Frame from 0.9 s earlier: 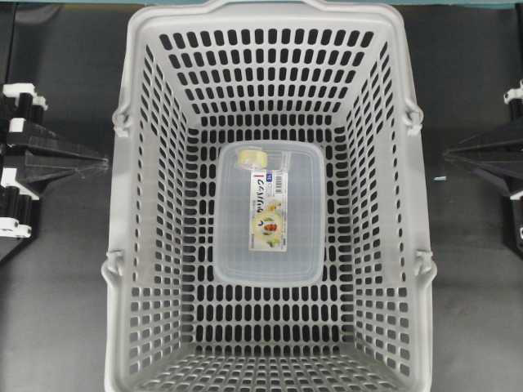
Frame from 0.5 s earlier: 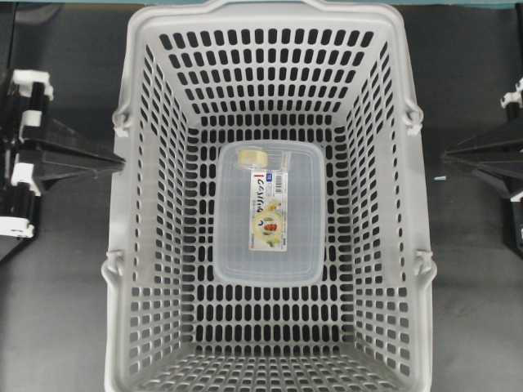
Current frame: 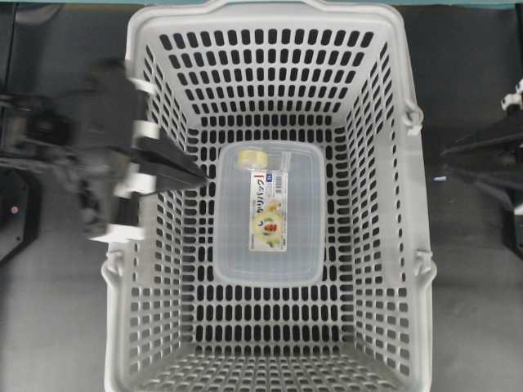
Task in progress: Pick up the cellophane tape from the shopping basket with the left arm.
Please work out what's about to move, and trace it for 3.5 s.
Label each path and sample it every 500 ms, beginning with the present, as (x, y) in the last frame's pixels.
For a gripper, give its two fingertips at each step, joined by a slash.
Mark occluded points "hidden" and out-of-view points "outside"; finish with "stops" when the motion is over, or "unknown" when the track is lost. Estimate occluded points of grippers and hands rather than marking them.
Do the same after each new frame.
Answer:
cellophane tape in clear dispenser: (263, 159) hidden hidden hidden hidden (269, 204) (268, 202) (267, 199)
robot's left gripper: (209, 177)/(208, 183) (258, 166)/(254, 219) (279, 191)/(271, 249) (275, 197)/(268, 252) (273, 208)/(268, 241) (281, 186)/(276, 226) (277, 183)/(272, 225) (277, 183)/(271, 224)
robot's right gripper: (468, 165)/(465, 135) (489, 188)/(479, 113) (493, 202)/(478, 127) (495, 206)/(479, 131) (495, 206)/(479, 131) (503, 205)/(486, 129) stops

